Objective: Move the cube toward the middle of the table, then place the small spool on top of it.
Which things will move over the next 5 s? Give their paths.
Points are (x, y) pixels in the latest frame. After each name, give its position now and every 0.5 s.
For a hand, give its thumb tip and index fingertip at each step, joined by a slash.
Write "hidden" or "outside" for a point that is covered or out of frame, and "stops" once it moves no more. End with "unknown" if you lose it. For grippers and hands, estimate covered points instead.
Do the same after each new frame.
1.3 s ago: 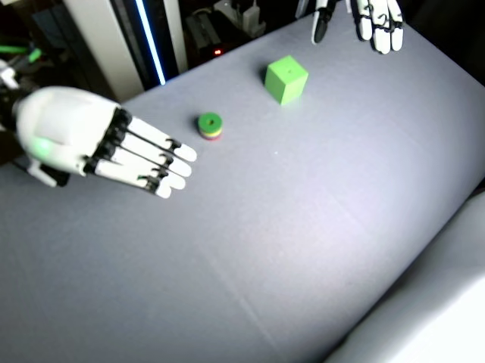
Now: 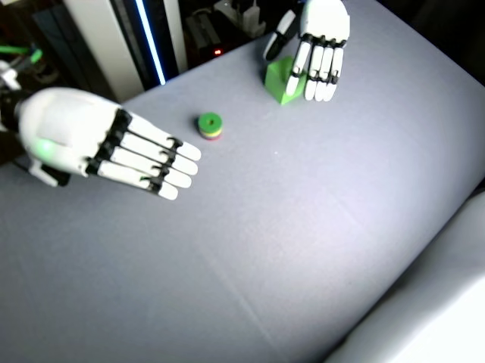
green cube: (286, 79) (293, 85) (297, 96) (291, 130) (279, 148) (277, 151) stops
left robot hand: (142, 140)/(199, 157) (142, 141)/(199, 158) (142, 142)/(198, 160) (144, 145)/(200, 162) (153, 143)/(207, 160) (155, 142)/(209, 159) (167, 130)/(214, 140) (185, 110)/(222, 108) (196, 113)/(228, 108) (201, 120)/(230, 116) (202, 122)/(225, 120)
right robot hand: (268, 59)/(289, 94) (280, 65)/(297, 99) (290, 77)/(303, 111) (286, 110)/(297, 145) (272, 128)/(286, 169) (263, 132)/(281, 178) (271, 109)/(298, 146) (291, 71)/(329, 90) (304, 53)/(352, 63) (307, 47)/(359, 55) (309, 47)/(360, 54)

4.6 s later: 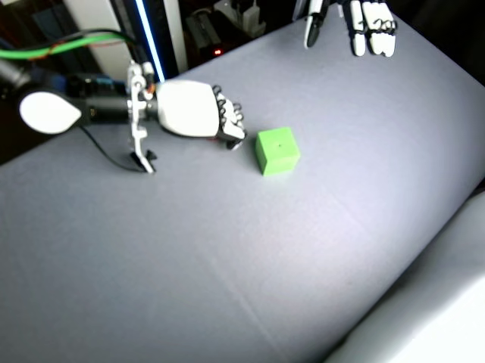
small striped spool: (210, 126) hidden hidden hidden hidden (274, 135) (275, 138) (278, 140) stops
left robot hand: (202, 121)/(230, 118) (202, 122)/(224, 120) (202, 123)/(219, 121) (212, 123)/(230, 121) (235, 121)/(258, 120) (260, 128)/(281, 126) (266, 134)/(287, 131) (266, 133)/(299, 131) (256, 117)/(302, 109) (245, 98)/(302, 82) (233, 79)/(302, 55)
right robot hand: (308, 47)/(360, 54) (309, 46)/(359, 54) (310, 46)/(360, 54) (310, 46)/(359, 54) (308, 47)/(354, 56) (306, 48)/(353, 57) (306, 48)/(354, 57) (306, 48)/(353, 57) (307, 46)/(356, 52) (308, 44)/(361, 46) (310, 42)/(367, 39)

